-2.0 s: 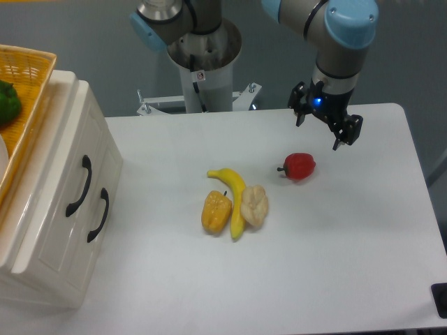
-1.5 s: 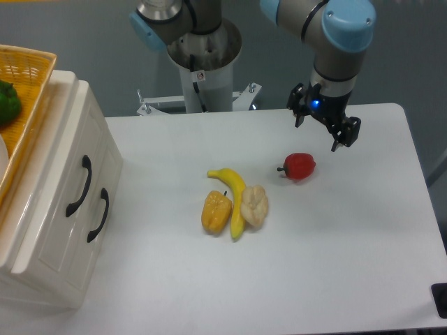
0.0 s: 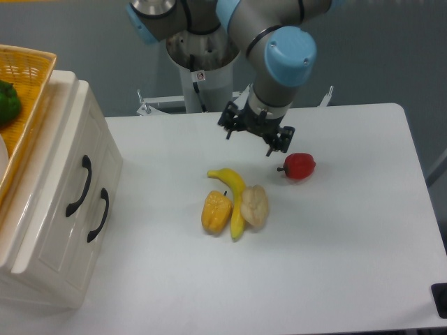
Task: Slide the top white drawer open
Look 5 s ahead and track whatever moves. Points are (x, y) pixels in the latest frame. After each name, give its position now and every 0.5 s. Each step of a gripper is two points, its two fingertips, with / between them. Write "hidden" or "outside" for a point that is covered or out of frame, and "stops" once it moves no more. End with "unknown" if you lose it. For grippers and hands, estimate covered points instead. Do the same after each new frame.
gripper: (269, 150)/(233, 134) (234, 165)/(195, 153) (210, 170)/(170, 159) (194, 173)/(152, 165) (177, 185)/(134, 177) (162, 192)/(118, 181) (150, 192)/(108, 177) (144, 191)/(101, 181) (135, 190)/(92, 180) (131, 190)/(87, 181) (129, 191)/(86, 181)

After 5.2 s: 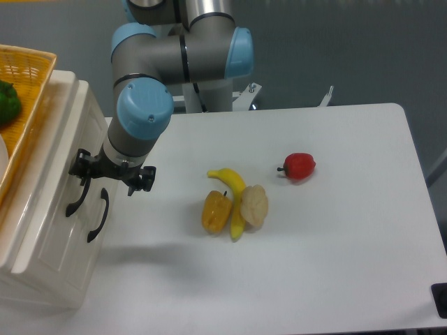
top white drawer: (54, 185) (54, 185) (54, 185) (54, 185) (56, 185) (58, 185) (63, 185) (69, 186) (74, 186) (80, 186) (85, 186)
gripper: (129, 191)/(86, 181) (126, 190)/(83, 181) (125, 191)/(82, 181) (126, 192)/(83, 182) (126, 193)/(84, 183) (133, 193)/(91, 184) (140, 194)/(97, 186) (152, 194)/(110, 187) (165, 195)/(123, 187) (179, 195)/(137, 186) (187, 194)/(145, 185)

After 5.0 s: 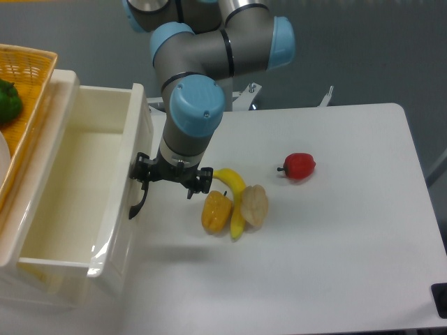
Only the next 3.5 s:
top white drawer: (85, 186) (89, 186) (96, 186) (104, 186) (107, 186) (103, 186) stops
gripper: (187, 194)/(145, 185) (196, 194)/(155, 186) (209, 194)/(168, 186) (225, 195)/(184, 187) (229, 193)/(187, 185) (206, 189)/(165, 179) (218, 187)/(177, 178) (261, 179)/(220, 165)

